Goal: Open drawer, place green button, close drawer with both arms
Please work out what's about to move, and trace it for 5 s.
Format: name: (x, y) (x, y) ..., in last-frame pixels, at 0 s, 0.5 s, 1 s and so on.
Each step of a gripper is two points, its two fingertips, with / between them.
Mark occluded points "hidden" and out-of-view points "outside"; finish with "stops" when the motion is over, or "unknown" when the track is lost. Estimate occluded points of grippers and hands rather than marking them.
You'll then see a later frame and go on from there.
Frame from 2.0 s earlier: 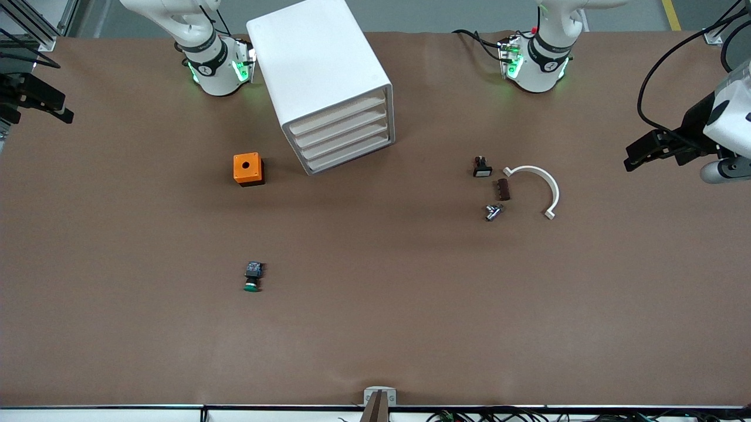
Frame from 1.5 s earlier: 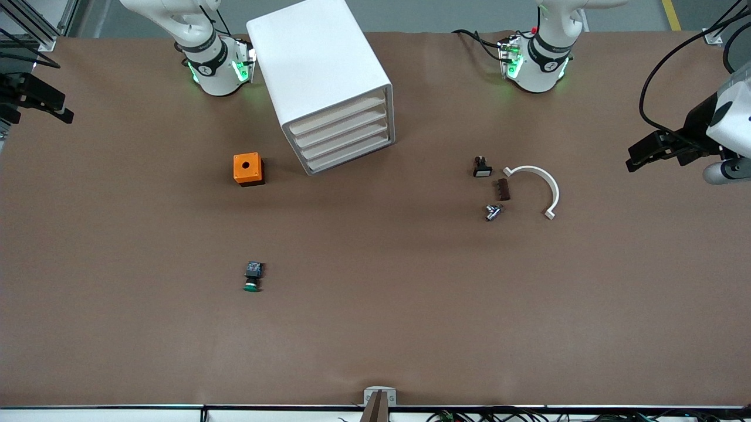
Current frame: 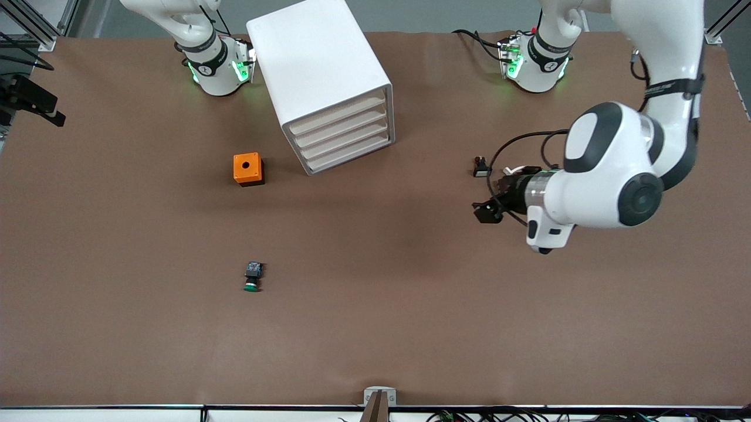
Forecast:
green button: (253, 277) (253, 277) (253, 277) (253, 277) (253, 277) (253, 277) (253, 277) (253, 277) (253, 277) (246, 268) (268, 230)
white drawer: (337, 131) (337, 131) (337, 131) (337, 131) (337, 131) (337, 131) (337, 131) (337, 131) (337, 131) (339, 135) (347, 149)
robot's left gripper: (473, 206)/(500, 180) (420, 185)/(432, 151) (392, 159)/(395, 130) (386, 159)/(385, 137) (385, 173)/(382, 157) (368, 156)/(366, 143) (361, 143)/(359, 133) (357, 133)/(356, 127) (357, 130)/(356, 128) (361, 137)/(361, 135) (372, 158)/(371, 155)
robot's right gripper: (11, 121)/(62, 122) (7, 120)/(59, 121) (48, 164)/(92, 164) (91, 223)/(131, 224) (191, 254)/(225, 259) (229, 264)/(259, 269) (244, 264)/(273, 269) (243, 267)/(272, 272) (248, 273)/(261, 275) (244, 262)/(257, 266) (266, 220)/(278, 228)

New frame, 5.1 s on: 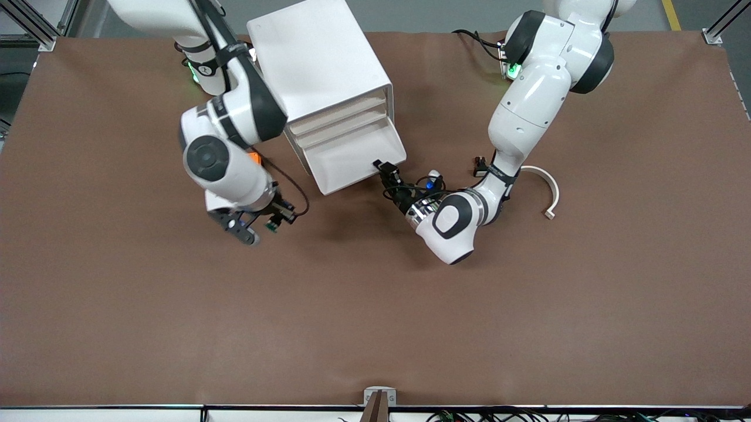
green button: (276, 219) (332, 185) (348, 177) (353, 176) (358, 175) (360, 175) (360, 175) (360, 175) hidden hidden hidden
robot's left gripper: (374, 163)/(374, 160) (379, 171)/(379, 168) (379, 190)/(384, 169) (393, 228)/(407, 197) (388, 247)/(406, 218) (393, 254)/(418, 230) (388, 250)/(415, 229) (383, 246)/(411, 227) (352, 222)/(381, 207) (343, 200)/(371, 188) (331, 181)/(358, 170)
robot's right gripper: (280, 206)/(292, 215) (340, 172)/(349, 183) (350, 170)/(357, 181) (355, 166)/(361, 178) (361, 166)/(366, 178) (363, 154)/(376, 180) (312, 174)/(339, 196) (172, 206)/(210, 217) (73, 198)/(117, 200) (41, 187)/(87, 187) (24, 186)/(72, 187)

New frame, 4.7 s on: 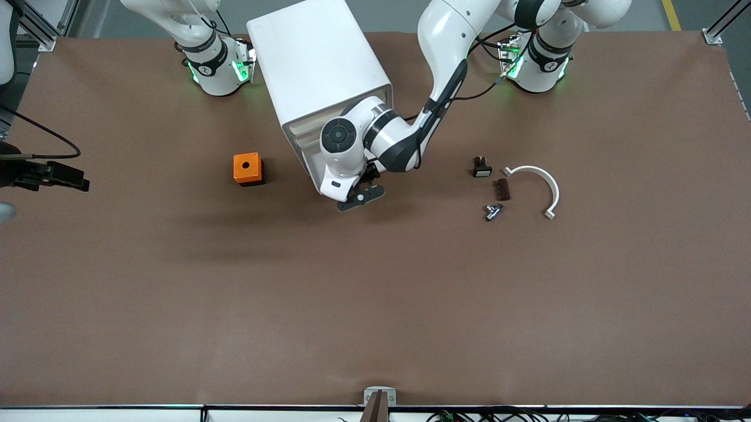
white drawer: (347, 151) (343, 142) (339, 135) stops
robot's left gripper: (338, 192)/(366, 181) (327, 177)/(355, 165) (318, 166)/(344, 152) (317, 163)/(343, 149) (319, 168)/(346, 155) (372, 226)/(401, 206) (480, 222)/(517, 204) (567, 199)/(609, 189) (598, 185)/(641, 178) (616, 176)/(658, 171) (638, 171)/(683, 166)
robot's right gripper: (39, 186)/(85, 186) (26, 183)/(75, 184) (26, 148)/(75, 147) (14, 118)/(66, 118) (11, 122)/(63, 122) (18, 124)/(69, 122) (17, 123)/(68, 121) (17, 122)/(68, 120) (18, 119)/(69, 117) (17, 112)/(68, 110) (18, 112)/(69, 110)

